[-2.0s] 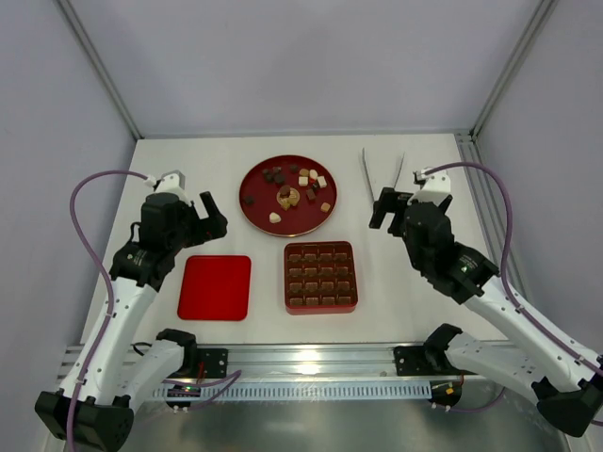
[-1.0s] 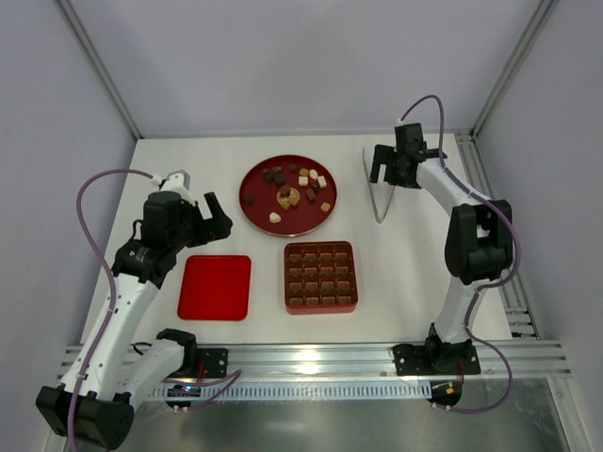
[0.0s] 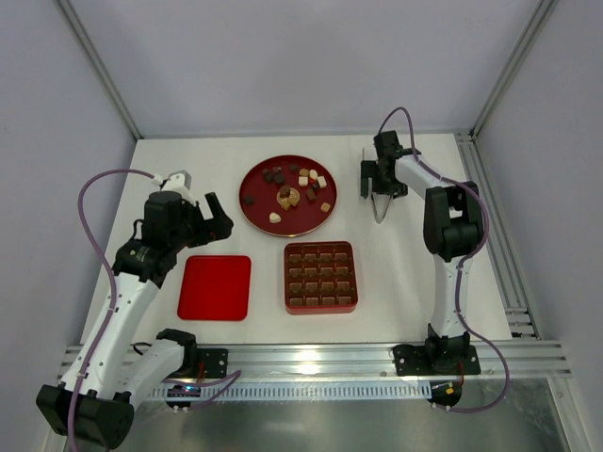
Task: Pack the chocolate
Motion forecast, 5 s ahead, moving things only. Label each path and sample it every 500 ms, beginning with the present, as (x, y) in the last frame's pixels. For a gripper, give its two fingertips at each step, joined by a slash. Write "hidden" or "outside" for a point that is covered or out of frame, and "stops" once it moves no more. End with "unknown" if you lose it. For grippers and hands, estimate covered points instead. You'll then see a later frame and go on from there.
metal tongs: (382, 184) (380, 184) (380, 181) (384, 173) (379, 172) (341, 188) (326, 201) (326, 208) stops
robot's right gripper: (367, 198)/(393, 198) (370, 199)/(390, 199) (373, 200)/(387, 200) (381, 181)/(397, 181) (375, 181)/(387, 181) (336, 198)/(348, 196) (324, 210)/(335, 208) (323, 217)/(334, 215) (323, 219)/(332, 217) (324, 216)/(331, 214) (325, 211)/(333, 209)

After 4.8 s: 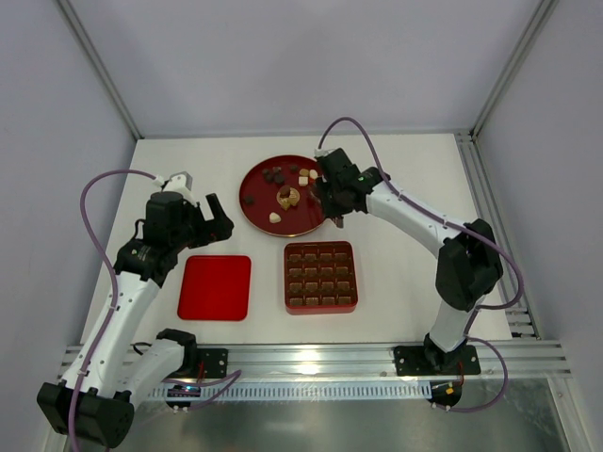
metal tongs: (327, 206) (325, 215) (323, 242) (322, 265) (321, 269) (321, 268) (332, 236) (333, 200) (330, 193) stops
brown rectangular chocolate: (314, 189) (304, 194) (296, 221) (293, 245) (294, 252) stops
robot's right gripper: (325, 214)/(333, 212) (327, 217)/(335, 215) (326, 252)/(334, 249) (325, 277)/(333, 274) (324, 277)/(332, 274) (322, 277)/(332, 273) (326, 257)/(337, 253) (333, 202)/(344, 201) (329, 200)/(339, 199) (328, 203)/(337, 201) (325, 204)/(334, 202)

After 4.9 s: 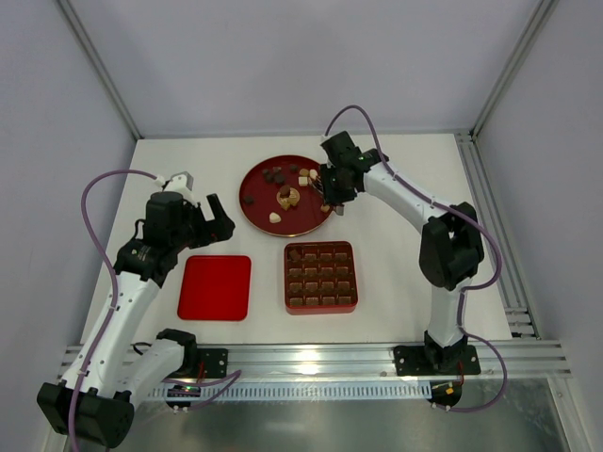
metal tongs: (327, 197) (328, 194) (334, 188) (336, 227) (338, 257) (340, 266) (339, 266) (337, 262) (336, 205) (326, 191) (319, 186)
dark chocolate: (315, 187) (316, 184) (318, 173) (311, 207) (311, 236) (312, 247) (311, 252) stops
robot's right gripper: (325, 204)/(334, 203) (326, 201)/(333, 200) (333, 195)/(341, 194) (334, 230)/(342, 228) (341, 272)/(348, 270) (340, 276)/(348, 273) (339, 276)/(348, 273) (338, 273)/(348, 270) (332, 217)/(343, 215) (318, 191)/(329, 189) (316, 193)/(328, 191)

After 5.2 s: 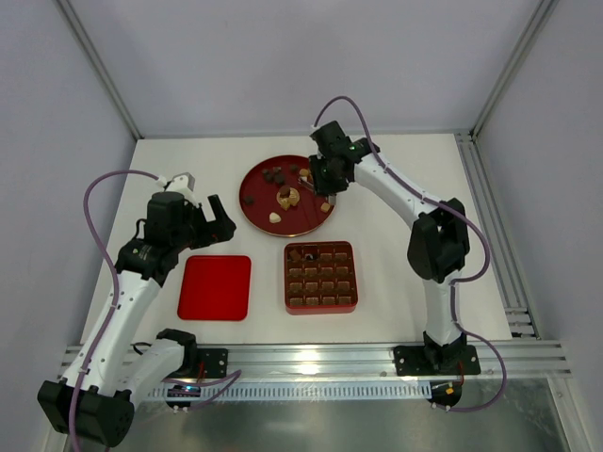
metal tongs: (318, 188) (316, 191) (314, 193) (313, 195) (313, 193) (315, 185) (328, 202) (340, 238) (347, 257) (350, 265) (350, 267)
white square chocolate: (303, 181) (303, 181) (303, 181) (302, 183) (302, 183) (303, 174) (310, 187) (315, 218) (324, 236) (327, 243) (328, 246)
robot's right gripper: (316, 196)/(327, 194) (313, 199)/(324, 197) (311, 199)/(321, 197) (310, 202)/(320, 199) (310, 198)/(318, 195) (313, 190)/(321, 188) (329, 204)/(337, 202) (341, 245)/(349, 242) (350, 269)/(359, 267) (351, 275)/(359, 273) (351, 277)/(360, 274)

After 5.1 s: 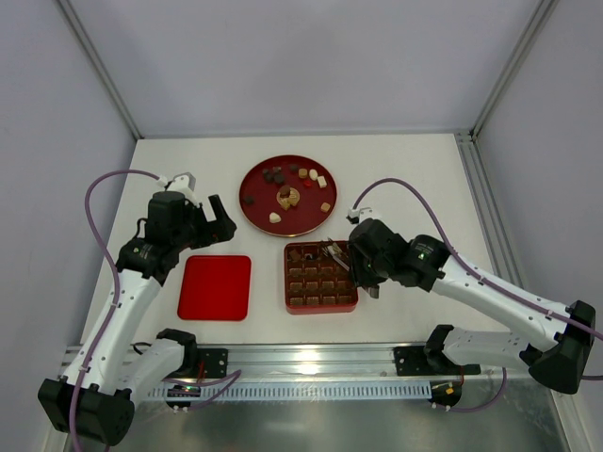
metal tongs: (351, 267) (351, 267) (344, 240) (329, 206) (313, 203) (313, 205) (314, 208) (314, 208) (317, 206) (330, 202) (355, 223)
caramel-coloured chocolate: (293, 201) (293, 201) (293, 201) (293, 201) (293, 201) (293, 201) (293, 201) (293, 199) (296, 198) (306, 191) (329, 204)
robot's right gripper: (351, 277)/(360, 274) (350, 277)/(361, 274) (345, 259)/(357, 256) (323, 211)/(333, 209) (311, 211)/(321, 208) (311, 213)/(321, 211) (314, 216)/(322, 213) (315, 215)/(322, 213) (317, 213)/(324, 211) (327, 208)/(334, 206) (355, 229)/(363, 227)

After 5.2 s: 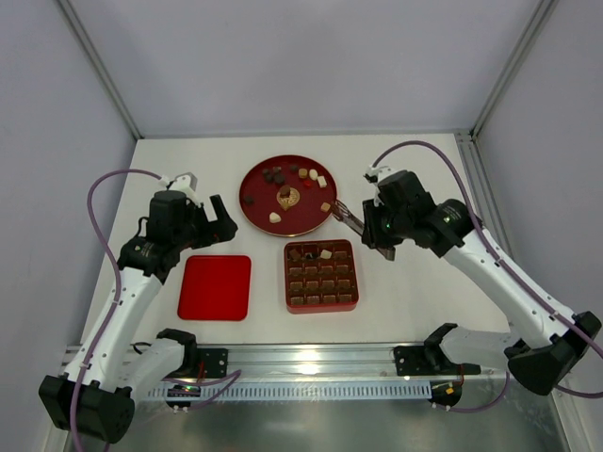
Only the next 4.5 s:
metal tongs: (363, 230) (366, 252) (368, 265) (368, 265) (365, 259) (342, 221) (311, 186) (303, 188) (300, 192) (296, 192)
caramel-coloured chocolate: (336, 208) (340, 233) (343, 248) (342, 250) stops
robot's right gripper: (364, 239)/(372, 237) (370, 267)/(378, 264) (369, 273)/(377, 271) (369, 273)/(379, 270) (368, 271)/(378, 268) (340, 223)/(349, 220) (305, 193)/(315, 191) (302, 195)/(313, 192) (298, 201)/(309, 198) (295, 202)/(305, 199)

